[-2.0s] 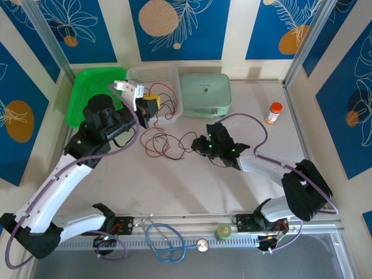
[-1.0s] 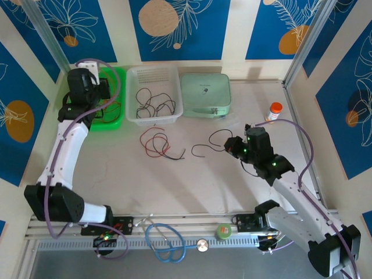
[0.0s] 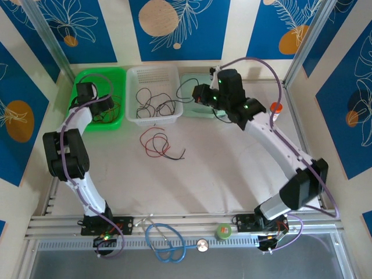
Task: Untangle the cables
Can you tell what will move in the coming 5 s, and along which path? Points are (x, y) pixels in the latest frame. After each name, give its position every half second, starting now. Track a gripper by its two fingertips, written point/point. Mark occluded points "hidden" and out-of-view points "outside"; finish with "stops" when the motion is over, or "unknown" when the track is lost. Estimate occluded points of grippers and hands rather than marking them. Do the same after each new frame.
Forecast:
black cable: (181, 96) (167, 84) (163, 92) (163, 103) stops
black cable: (167, 148) (167, 148) (167, 148) (167, 148) (167, 148) (167, 148) (167, 148) (168, 144) (166, 133) (164, 125) (161, 119)
red cable: (155, 144) (155, 144) (155, 144) (155, 144) (155, 144) (155, 144) (155, 144) (156, 143) (183, 144) (189, 142) (183, 140)
robot's left gripper: (96, 108)/(109, 102) (81, 93)/(101, 86) (86, 98)/(106, 91) (101, 120)/(120, 115) (130, 137)/(146, 135) (143, 140)/(156, 140) (152, 137)/(158, 138) (156, 137)/(157, 137) (159, 115)/(160, 115) (151, 118)/(151, 118) (151, 111)/(151, 111)
robot's right gripper: (195, 91)/(195, 91) (179, 74)/(179, 74) (170, 90)/(172, 90) (164, 92)/(171, 93) (166, 97)/(173, 98) (190, 119)/(195, 120) (211, 132)/(216, 133) (219, 135)/(224, 136) (221, 136)/(226, 138) (207, 149)/(211, 151) (193, 161)/(199, 165)

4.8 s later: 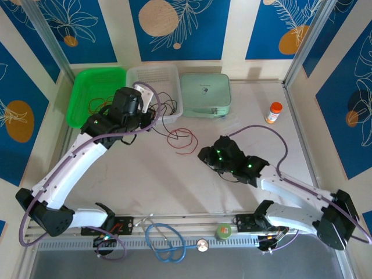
black cable: (164, 123) (158, 114) (156, 112) (153, 110) stops
red cable: (183, 140) (183, 140) (183, 140) (183, 140) (183, 140) (183, 140) (183, 140) (183, 141) (183, 142) (187, 140) (194, 136)
robot's left gripper: (151, 112)/(151, 112) (145, 100)/(145, 100) (139, 81)/(139, 81) (143, 89)/(144, 89) (138, 90)/(153, 91) (131, 85)/(151, 86) (128, 110)/(148, 111) (124, 116)/(144, 118) (125, 116)/(144, 118) (122, 117)/(141, 119) (118, 117)/(136, 119)
robot's right gripper: (201, 154)/(206, 158) (193, 160)/(198, 165) (200, 159)/(206, 164) (204, 161)/(210, 166) (203, 158)/(209, 162) (198, 150)/(204, 155) (192, 149)/(197, 153) (189, 151)/(194, 155) (192, 154)/(194, 155) (194, 154)/(194, 154) (208, 133)/(208, 133)

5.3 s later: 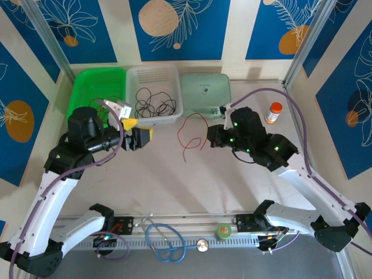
red cable: (192, 135) (188, 135) (184, 134) (179, 133) (171, 124) (141, 106) (116, 90) (103, 91) (103, 103) (104, 108) (105, 109)
robot's left gripper: (138, 121)/(152, 129) (158, 128)/(168, 145) (167, 131)/(169, 136) (166, 135)/(166, 135) (158, 122)/(159, 122) (132, 100)/(132, 100) (104, 75)/(104, 75) (89, 81)/(89, 81) (97, 98)/(97, 97) (93, 112)/(109, 103) (68, 104)/(90, 94)
robot's right gripper: (209, 130)/(209, 130) (199, 125)/(199, 125) (198, 120)/(198, 120) (202, 121)/(202, 121) (200, 125)/(205, 124) (199, 143)/(208, 143) (195, 158)/(204, 157) (199, 162)/(209, 160) (199, 163)/(210, 161) (201, 163)/(212, 162) (214, 146)/(235, 144)

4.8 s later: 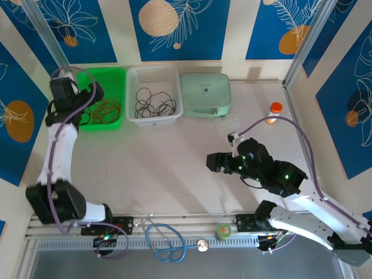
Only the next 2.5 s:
robot's left gripper: (77, 99)/(96, 89) (84, 138)/(103, 129) (96, 145)/(115, 140) (106, 133)/(126, 133) (110, 133)/(130, 134) (110, 133)/(130, 134)
robot's right gripper: (208, 157)/(223, 156) (229, 142)/(250, 140) (243, 143)/(264, 144) (235, 137)/(254, 136) (237, 124)/(256, 123) (235, 128)/(254, 127)

